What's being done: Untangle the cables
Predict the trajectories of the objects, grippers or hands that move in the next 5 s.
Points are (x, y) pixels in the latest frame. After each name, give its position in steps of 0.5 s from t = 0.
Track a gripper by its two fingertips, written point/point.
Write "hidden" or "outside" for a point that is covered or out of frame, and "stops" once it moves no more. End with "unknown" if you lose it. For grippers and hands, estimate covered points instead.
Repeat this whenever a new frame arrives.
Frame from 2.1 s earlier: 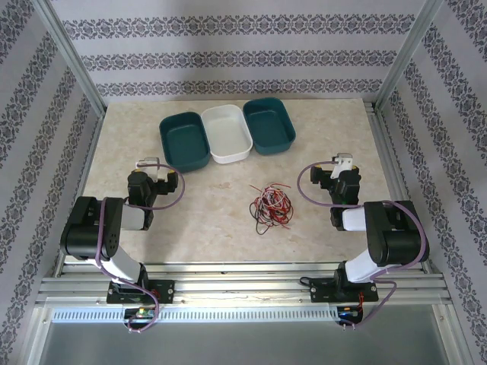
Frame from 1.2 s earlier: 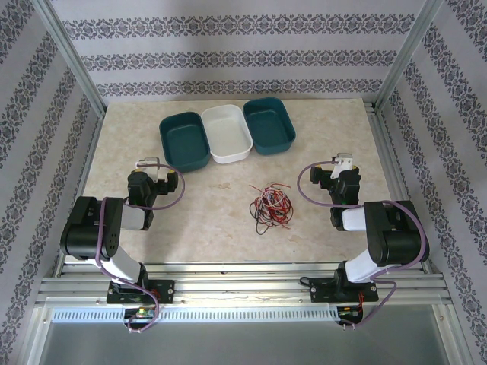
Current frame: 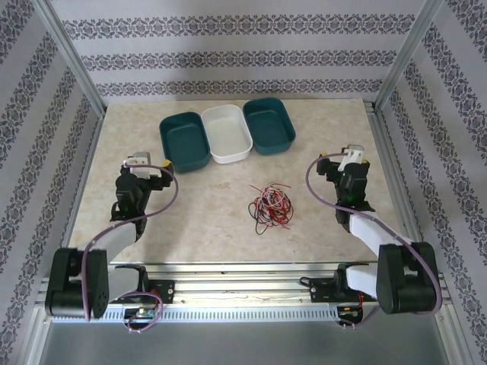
black cable: (277, 206) (277, 206) (277, 206) (277, 206) (270, 205) (259, 203) (252, 203) stops
black cable: (272, 208) (272, 208) (272, 208) (272, 208) (265, 206) (254, 204) (247, 204) stops
black cable: (261, 216) (261, 216) (261, 216) (261, 216) (250, 214) (235, 213) (229, 215) (226, 215) stops
bundle of red cables: (274, 205) (274, 205) (274, 205) (274, 205) (267, 203) (256, 201) (249, 201) stops
bundle of white cables: (271, 201) (271, 201) (271, 201) (270, 202) (261, 201) (247, 201) (239, 202) (237, 203) stops
robot's left gripper: (138, 161)/(166, 162) (186, 171)/(211, 177) (228, 186)/(250, 195) (252, 192)/(268, 200) (261, 196)/(262, 196) (240, 190)/(241, 190) (229, 192)/(230, 192) (229, 194)/(230, 194) stops
robot's right gripper: (327, 155)/(354, 159) (312, 174)/(335, 177) (295, 198)/(311, 203) (291, 202)/(305, 207) (284, 205)/(296, 209) (273, 195)/(282, 198) (268, 195)/(271, 196) (261, 198)/(264, 199) (259, 198)/(264, 200) (257, 200)/(259, 201) (257, 196)/(258, 196)

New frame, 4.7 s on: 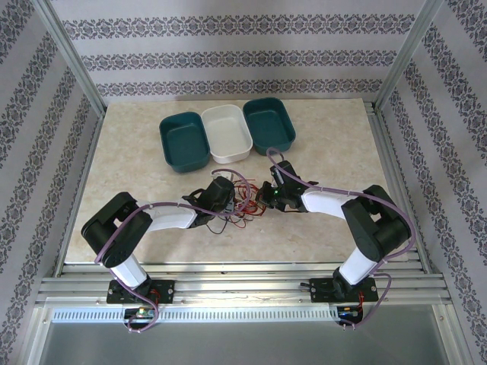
black cable: (250, 202) (252, 199) (255, 194) (258, 187) (271, 171) (282, 151) (285, 121) (278, 123) (271, 126) (267, 128) (267, 127)
robot's right gripper: (257, 199)/(257, 199) (259, 194)/(260, 194) (260, 195)/(260, 196) (272, 181)/(272, 181) (289, 167)/(290, 168) (301, 143)/(301, 143) (300, 103)/(301, 103) (288, 99)/(288, 99) (278, 110)/(279, 110) (280, 125)/(280, 125) (278, 130)/(285, 132)

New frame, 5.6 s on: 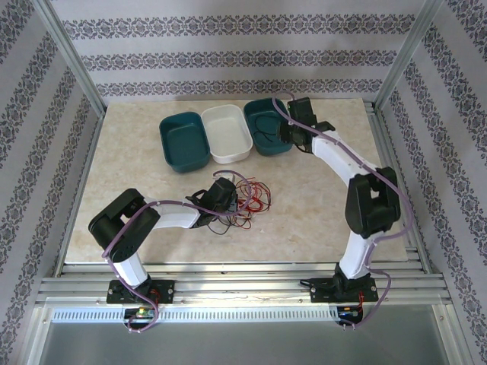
black cable: (250, 200) (250, 200) (250, 200) (250, 200) (250, 200) (255, 195) (259, 189) (260, 186) (262, 182) (264, 178) (267, 176)
black cable: (228, 219) (227, 219) (227, 219) (227, 219) (227, 219) (227, 219) (228, 219) (229, 217) (232, 214) (235, 211) (237, 214)
bundle of red cables: (252, 200) (252, 200) (252, 200) (252, 200) (252, 200) (253, 199) (253, 198) (255, 197) (257, 195) stops
robot's left gripper: (231, 198)/(232, 198) (231, 197)/(233, 197) (231, 196)/(232, 196) (231, 196)/(232, 196) (232, 197)/(233, 197) (231, 197)/(232, 197) (231, 198)/(232, 198) (233, 195)/(234, 195) (237, 192)/(238, 192) (241, 188)/(242, 188) (242, 186)/(243, 186)
robot's right gripper: (282, 132)/(292, 133) (285, 173)/(293, 175) (271, 193)/(277, 195) (268, 195)/(272, 197) (268, 197)/(268, 197) (268, 190)/(269, 190) (270, 182)/(270, 183) (270, 178)/(270, 178) (272, 173)/(272, 174) (273, 168)/(274, 168) (280, 167)/(281, 167)

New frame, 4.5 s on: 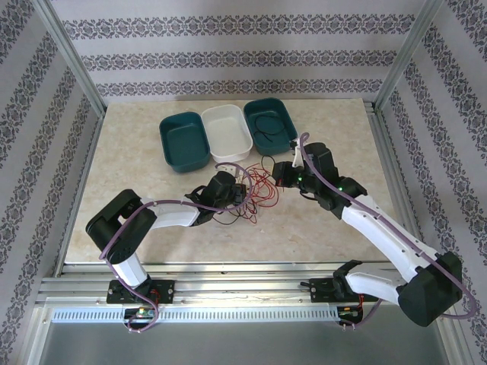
black cable: (264, 178) (267, 176) (269, 174) (269, 170) (268, 168) (267, 168) (266, 168) (270, 156) (274, 133) (276, 104) (278, 91)
black cable: (235, 211) (237, 214) (239, 215) (239, 216) (240, 216) (240, 216) (240, 216) (243, 217) stops
robot's left gripper: (241, 188)/(242, 188) (242, 186)/(243, 186) (229, 197)/(232, 197) (226, 191)/(234, 192) (236, 167)/(246, 177) (250, 165)/(257, 175) (255, 172)/(255, 173) (248, 187)/(248, 188) (248, 189)/(249, 189) (249, 193)/(249, 193) (250, 195)/(251, 196)
robot's right gripper: (273, 168)/(274, 168) (280, 167)/(281, 167) (282, 163)/(282, 163) (279, 156)/(279, 156) (278, 156)/(279, 156) (275, 156)/(275, 156) (275, 156)/(275, 156) (281, 143)/(281, 143) (289, 119)/(290, 119) (302, 85)/(303, 84) (298, 67)/(299, 67)

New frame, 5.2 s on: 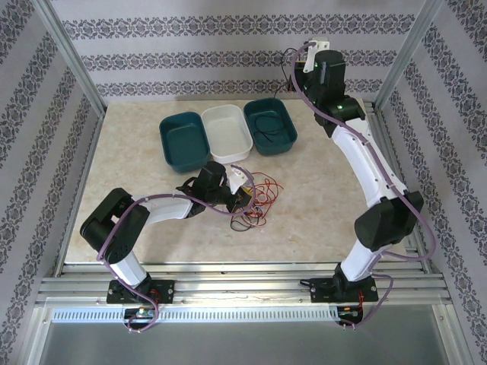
black cable: (279, 90) (273, 106) (272, 121) (271, 127) (268, 129) stops
robot's left gripper: (251, 195)/(252, 196) (253, 194)/(253, 195) (253, 195)/(254, 196) (254, 194)/(254, 195) (254, 194)/(254, 195) (254, 194)/(255, 195) (253, 194)/(255, 195) (253, 193)/(254, 195) (253, 192)/(254, 193) (247, 189)/(248, 190) (241, 194)/(242, 194)
robot's right gripper: (298, 64)/(299, 64) (289, 76)/(290, 76) (282, 96)/(283, 96) (271, 117)/(272, 117) (265, 128)/(265, 128) (271, 133)/(271, 134) (272, 135)/(278, 136) (278, 117)/(288, 119) (277, 140)/(286, 141) (282, 180)/(290, 182) (267, 221)/(273, 222)

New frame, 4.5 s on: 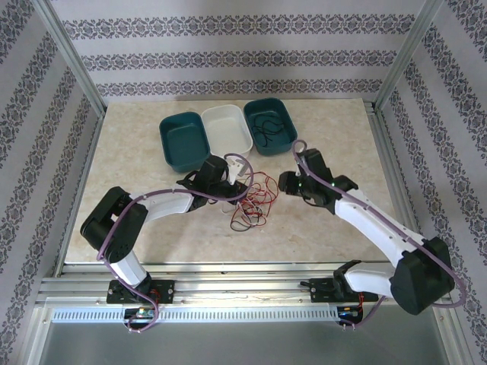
black cable: (244, 218) (246, 220) (247, 221) (248, 222) (248, 222) (249, 223) (249, 222) (249, 221) (249, 220) (248, 207) (251, 185)
robot's left gripper: (247, 189)/(247, 190) (241, 194)/(242, 194) (236, 196)/(237, 196) (236, 196)/(237, 196) (235, 196)/(236, 196) (235, 196)/(236, 196) (234, 191)/(235, 191) (235, 192)/(235, 192) stops
robot's right gripper: (282, 181)/(290, 183) (266, 221)/(272, 222) (256, 228)/(261, 228) (249, 229)/(259, 229) (258, 237)/(269, 236) (254, 236)/(266, 233) (232, 233)/(240, 227) (236, 236)/(242, 231) (240, 237)/(240, 236) (236, 216)/(236, 216) (236, 183)/(237, 183)

